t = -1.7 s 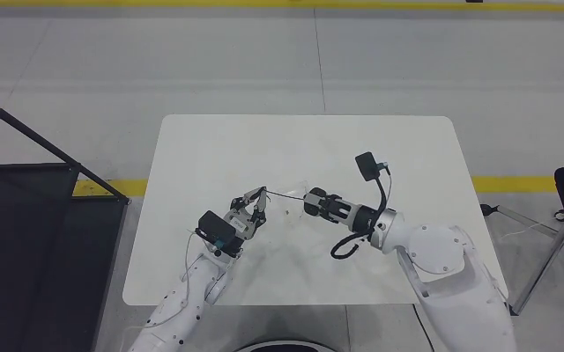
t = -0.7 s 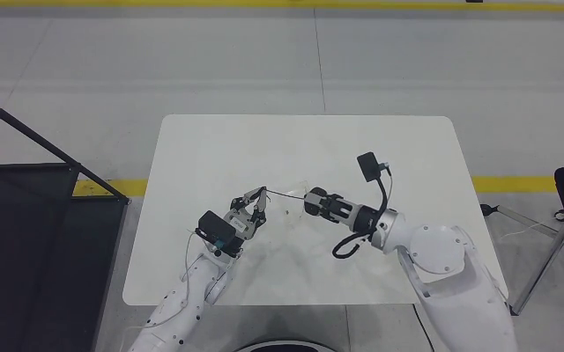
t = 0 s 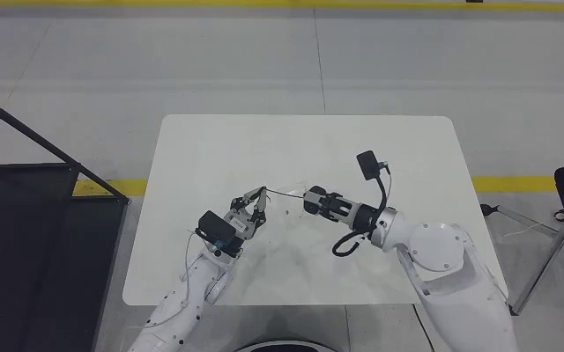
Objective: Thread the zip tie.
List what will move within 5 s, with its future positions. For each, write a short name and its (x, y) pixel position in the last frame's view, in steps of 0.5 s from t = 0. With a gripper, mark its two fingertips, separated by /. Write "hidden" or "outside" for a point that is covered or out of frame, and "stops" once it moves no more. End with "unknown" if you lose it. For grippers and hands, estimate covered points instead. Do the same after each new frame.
black zip tie: (287, 194) (287, 193) (287, 192) (286, 191) (285, 190) (285, 187) (282, 188) (280, 192) (275, 193) stops
robot's right gripper: (304, 194)/(305, 194) (303, 193)/(303, 193) (303, 191)/(303, 191) (301, 189)/(301, 190) (299, 186)/(299, 187) (298, 185)/(299, 185) (294, 188)/(294, 188) (289, 193)/(290, 193) (288, 194)/(289, 194) (289, 191)/(289, 191) (290, 186)/(290, 186)

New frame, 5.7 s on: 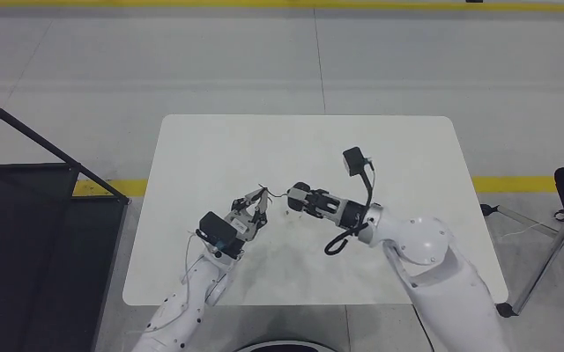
black zip tie: (275, 195) (273, 194) (271, 193) (273, 193) (275, 194) (276, 194) (277, 194) (271, 190) (267, 187) (276, 184) (279, 185)
black zip tie: (269, 196) (267, 195) (266, 194) (268, 194) (270, 196) (272, 198) (274, 199) (267, 192) (264, 189) (278, 193) (281, 195)
robot's left gripper: (265, 186)/(266, 186) (258, 182)/(258, 182) (262, 183)/(262, 184) (265, 184)/(265, 184) (266, 185)/(266, 186) (270, 188)/(270, 188) (272, 189)/(272, 189) (264, 183)/(264, 184) (257, 178)/(258, 178) (270, 176)/(270, 177) (273, 178)/(274, 178)
robot's right gripper: (288, 191)/(289, 191) (285, 189)/(296, 197) (281, 195)/(292, 200) (277, 194)/(286, 198) (281, 196)/(281, 196) (281, 195)/(282, 196) (282, 195)/(283, 195) (283, 190)/(289, 193) (293, 196)/(315, 203) (306, 209)/(314, 202) (307, 213)/(314, 202)

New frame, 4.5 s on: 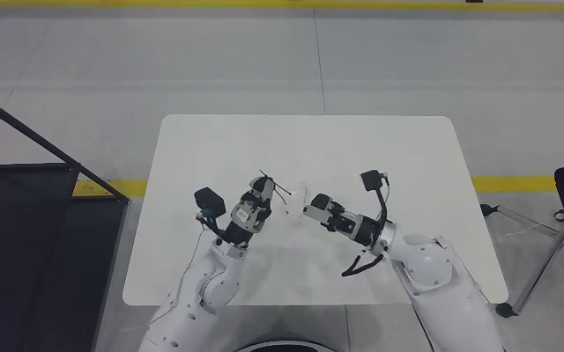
black zip tie: (276, 184) (279, 185) (281, 186) (284, 188) (285, 189) (285, 190) (285, 190) (285, 191) (285, 189) (285, 184) (288, 200)
black zip tie: (278, 193) (281, 195) (283, 196) (286, 199) (288, 200) (288, 201) (289, 202) (289, 202) (290, 201) (293, 194) (296, 209)
robot's left gripper: (270, 176)/(270, 177) (273, 178)/(274, 178) (277, 180)/(277, 180) (281, 182)/(281, 182) (283, 183)/(283, 184) (282, 184)/(282, 184) (281, 184)/(282, 184) (282, 185)/(283, 185) (282, 185)/(283, 186) (263, 185)/(292, 208) (253, 184)/(261, 195)
robot's right gripper: (306, 209)/(314, 202) (307, 213)/(314, 202) (296, 216)/(303, 200) (287, 208)/(292, 200) (288, 205)/(289, 203) (288, 204)/(288, 204) (287, 206)/(290, 202) (289, 204)/(290, 202) (290, 203)/(290, 203) (296, 198)/(297, 198) (303, 218)/(303, 218)

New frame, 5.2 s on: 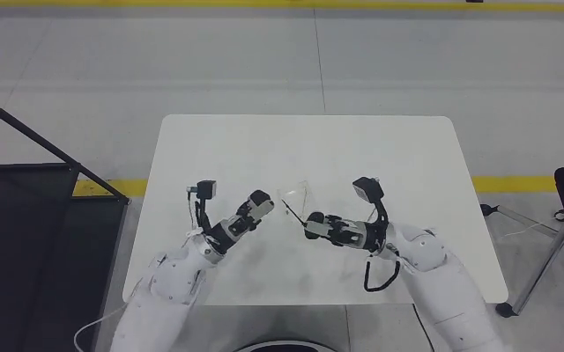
black zip tie: (290, 209) (285, 219) (284, 217) (283, 218) (282, 215) (282, 213) (279, 210) (278, 207) (279, 209) (284, 198) (287, 189)
black zip tie: (298, 217) (295, 225) (294, 227) (293, 226) (293, 223) (294, 222) (298, 220) (305, 219) (311, 222) (306, 217) (300, 212)
robot's left gripper: (266, 196)/(270, 204) (268, 194)/(255, 194) (275, 200)/(264, 196) (281, 202)/(275, 200) (278, 201)/(276, 201) (277, 199)/(277, 199) (274, 196)/(274, 196) (272, 196)/(272, 196) (271, 197)/(271, 197) (262, 188)/(251, 185) (232, 182)/(219, 180)
robot's right gripper: (304, 224)/(304, 224) (298, 229)/(298, 229) (298, 229)/(298, 229) (297, 229)/(297, 229) (298, 225)/(298, 225) (297, 227)/(297, 227) (304, 221)/(303, 221) (316, 221)/(316, 221) (323, 226)/(322, 226) (314, 223)/(314, 223) (306, 219)/(306, 218)

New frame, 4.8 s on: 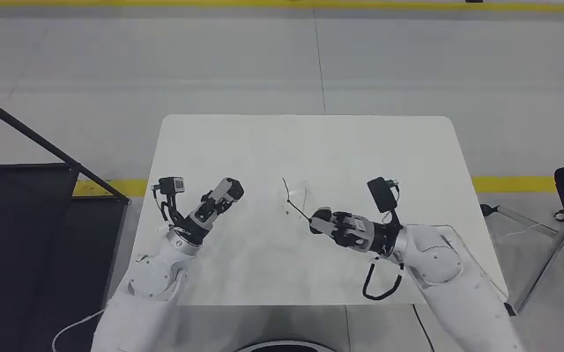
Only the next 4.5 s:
black zip tie: (287, 190) (287, 187) (291, 189) (294, 191) (297, 192) (300, 194) (307, 191) (305, 187) stops
robot's right gripper: (309, 219)/(309, 219) (306, 219)/(306, 218) (303, 218)/(303, 218) (312, 221)/(313, 220) (308, 220)/(308, 220) (305, 215)/(305, 215) (298, 217)/(307, 209) (292, 213)/(311, 200) (292, 209)/(350, 179) (307, 208)/(368, 177)

